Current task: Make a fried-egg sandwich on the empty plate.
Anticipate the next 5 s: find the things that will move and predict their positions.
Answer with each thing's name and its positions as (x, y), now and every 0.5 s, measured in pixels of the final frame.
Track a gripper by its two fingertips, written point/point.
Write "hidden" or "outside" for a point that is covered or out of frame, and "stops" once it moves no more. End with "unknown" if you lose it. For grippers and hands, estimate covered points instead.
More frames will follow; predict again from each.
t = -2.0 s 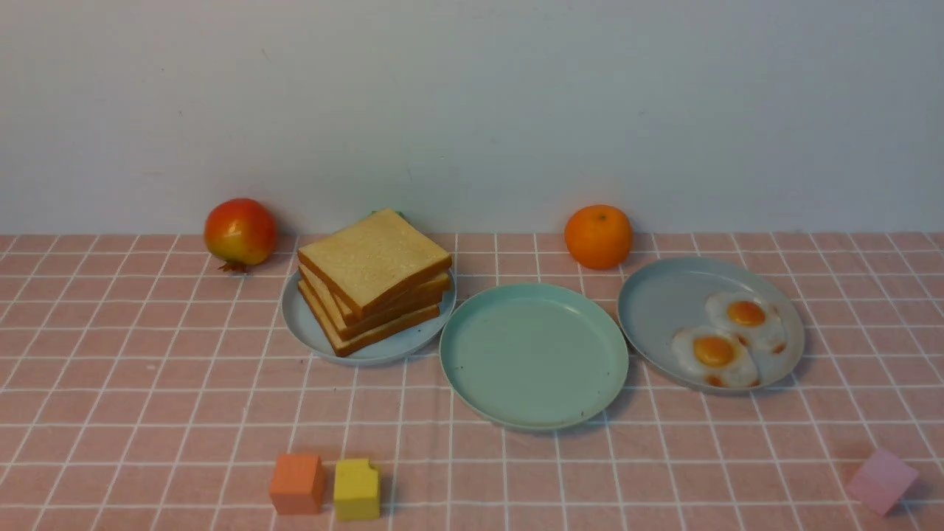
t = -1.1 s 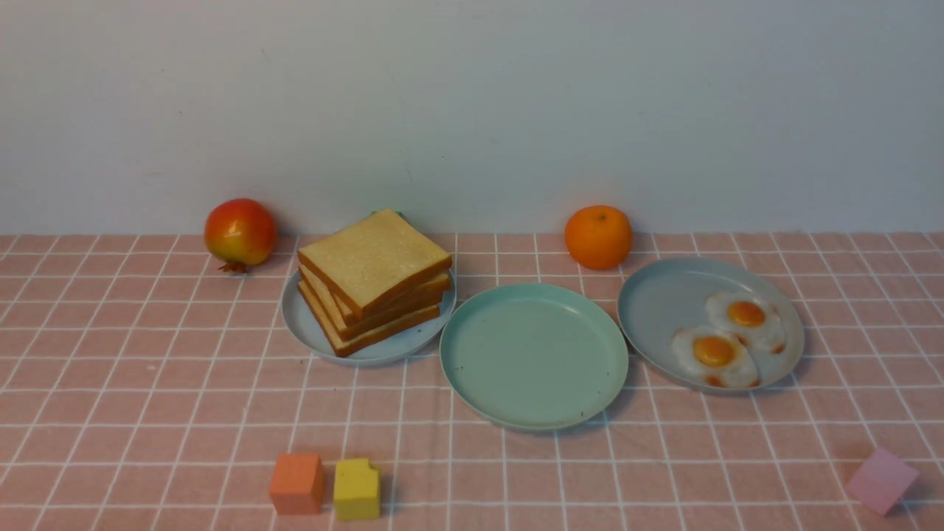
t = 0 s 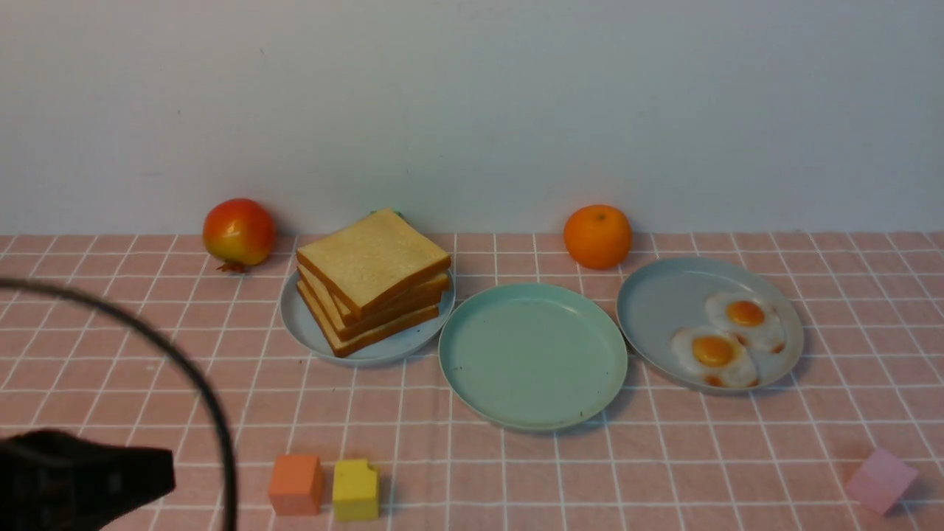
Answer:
slice of toast bread: (375, 261) (375, 261) (375, 261) (375, 261) (375, 261) (372, 260) (364, 262) (364, 244) (442, 266) (528, 334) (529, 354)
robot's left gripper: (163, 477)/(165, 476) (400, 379)/(402, 380) (374, 303)/(375, 303) (402, 278)/(404, 278) (396, 244)/(425, 257) (396, 259)/(427, 275) (397, 265)/(415, 276) (393, 246)/(394, 246) (567, 306)/(568, 307) (580, 344)/(581, 346) (557, 331)/(586, 368)

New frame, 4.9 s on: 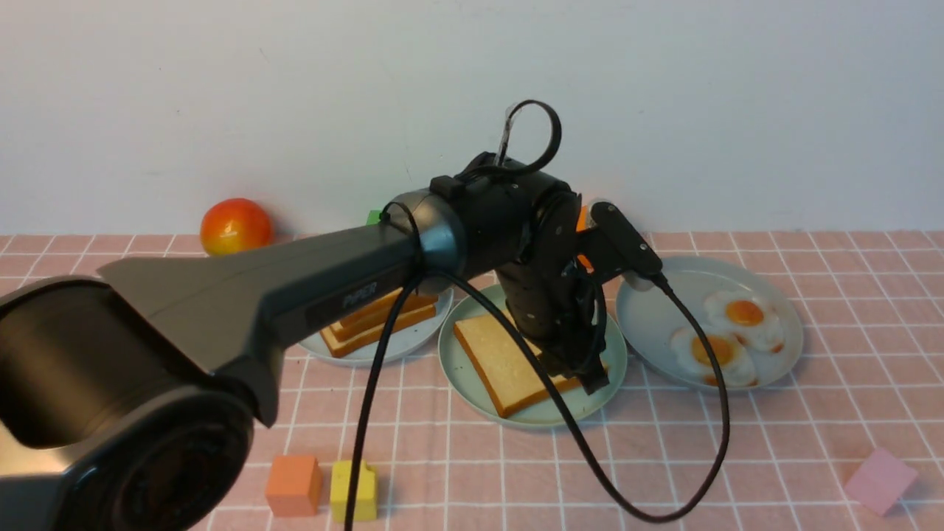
robot's left gripper: (562, 339)/(583, 372) (556, 169)/(561, 172) (389, 417)/(391, 419) (358, 428)/(359, 430) (376, 453)/(377, 455) (378, 444)/(379, 446) (379, 436)/(381, 438) (380, 430)/(381, 433) (380, 428)/(382, 431) (380, 429)/(381, 431) (379, 438)/(380, 440)
robot's right gripper: outside (895, 430)/(906, 425) (733, 355)/(754, 348) (697, 332)/(729, 327) (693, 339)/(731, 334) (688, 345)/(734, 340) (690, 330)/(734, 325) (692, 346)/(736, 341) (687, 358)/(729, 352) (714, 352)/(718, 351) (730, 335)/(730, 335)

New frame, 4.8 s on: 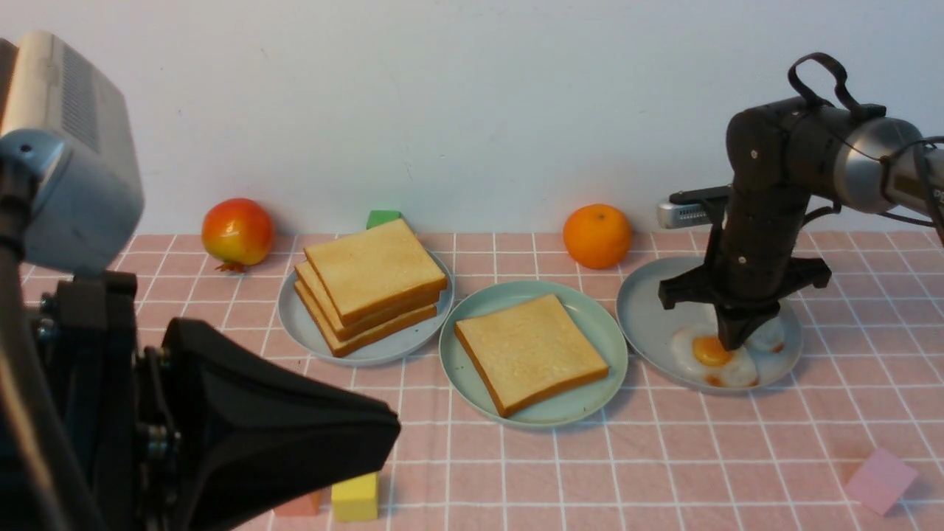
fried egg: (715, 357) (715, 357) (715, 357) (715, 357) (715, 357) (699, 351) (677, 344) stops
robot's left gripper: (379, 435)/(380, 438) (379, 438)/(380, 440) (377, 450)/(378, 452) (376, 454)/(377, 457) (379, 449)/(380, 452) (379, 449)/(380, 452) (380, 446)/(381, 448) (381, 438)/(382, 441) (385, 430)/(386, 433) (387, 431)/(388, 433) (388, 423)/(389, 426)
robot's right gripper: (727, 340)/(727, 340) (724, 336)/(742, 333) (702, 338)/(753, 344) (694, 359)/(759, 366) (696, 364)/(753, 369) (698, 365)/(750, 368) (725, 334)/(726, 334) (702, 338)/(721, 339) (646, 324)/(710, 324) (641, 332)/(700, 329) (649, 327)/(707, 328)

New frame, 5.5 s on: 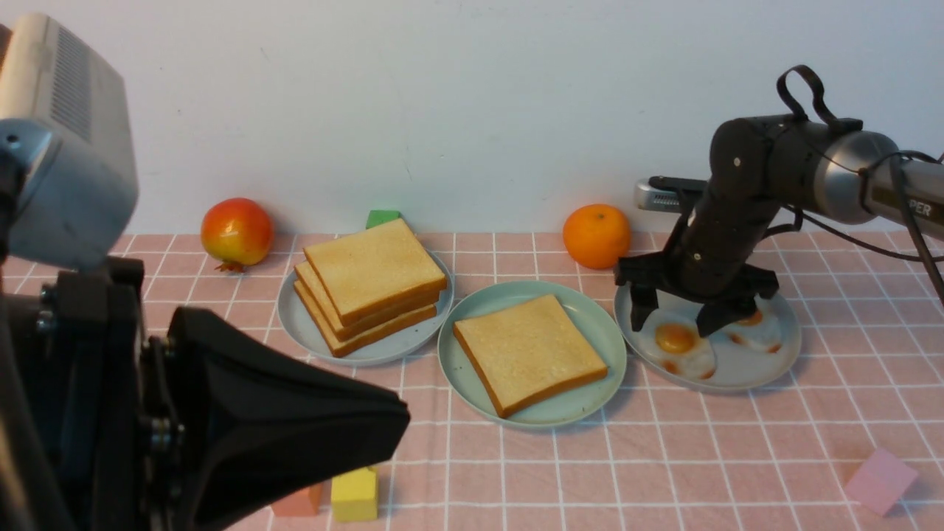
fried egg: (677, 344) (677, 344) (674, 345) (661, 344) (695, 339) stops
robot's left gripper: (388, 425)/(389, 428) (388, 427)/(389, 429) (397, 425)/(399, 428) (404, 413)/(405, 416) stops
robot's right gripper: (636, 324)/(696, 327) (645, 324)/(709, 326) (639, 335)/(702, 339) (642, 335)/(687, 336) (680, 327)/(704, 323) (713, 304)/(714, 304) (663, 336)/(725, 331) (669, 347)/(733, 338) (672, 359)/(732, 343) (685, 374)/(738, 351) (687, 374)/(736, 348)

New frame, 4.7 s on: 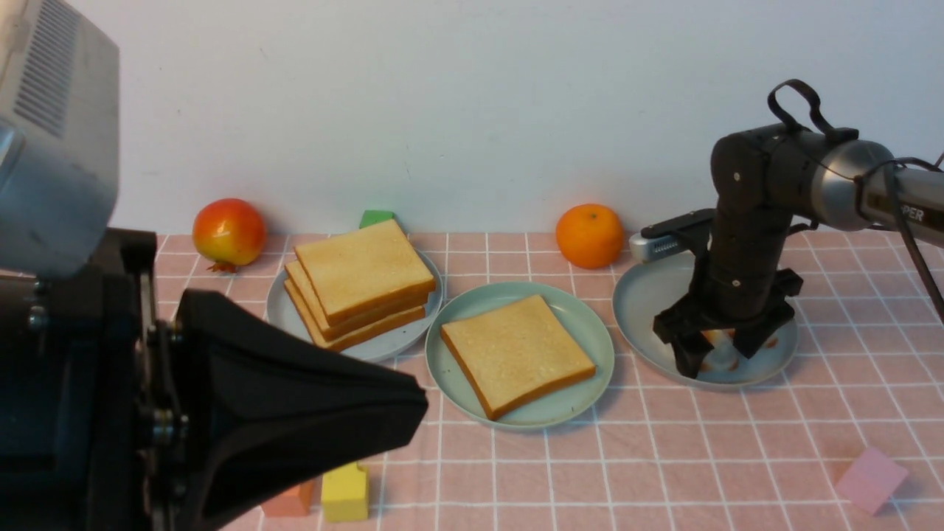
robot's right gripper: (687, 374)/(739, 351) (686, 374)/(734, 348) (685, 368)/(730, 341) (682, 368)/(725, 342) (684, 370)/(722, 348) (687, 367)/(720, 348) (695, 350)/(696, 349) (679, 355)/(740, 353) (670, 360)/(731, 352) (673, 361)/(725, 354) (681, 353)/(722, 347)

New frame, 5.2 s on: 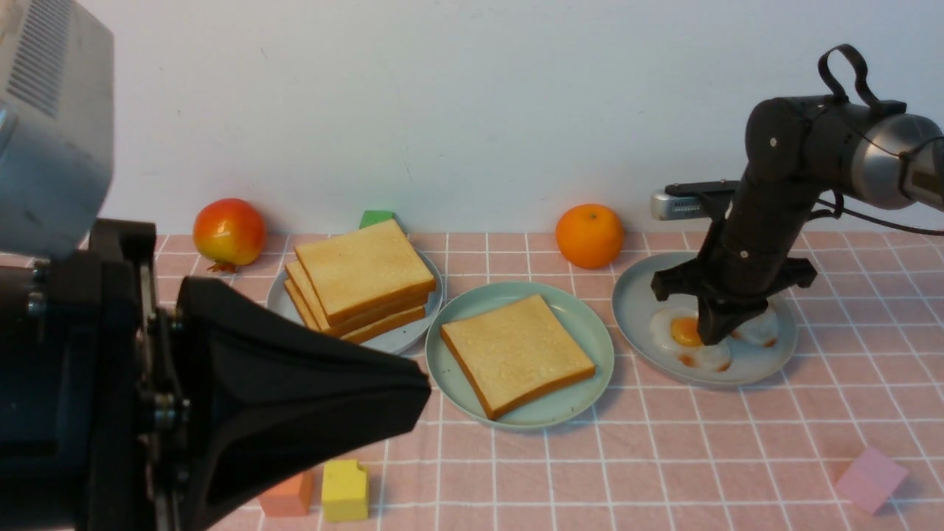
robot's left gripper: (407, 394)/(411, 403) (407, 395)/(411, 404) (407, 395)/(411, 405) (407, 394)/(411, 406) (406, 394)/(411, 406) (406, 399)/(411, 412) (405, 407)/(410, 420) (405, 409)/(410, 422) (405, 412)/(410, 426) (403, 423)/(409, 437) (404, 423)/(409, 436)
robot's right gripper: (704, 336)/(706, 336) (693, 337)/(717, 334) (654, 315)/(719, 316) (657, 337)/(720, 335) (666, 338)/(701, 335) (686, 331)/(687, 331) (752, 306)/(777, 296) (717, 328)/(756, 292) (716, 326)/(751, 291) (713, 336)/(747, 302) (719, 331)/(735, 315)

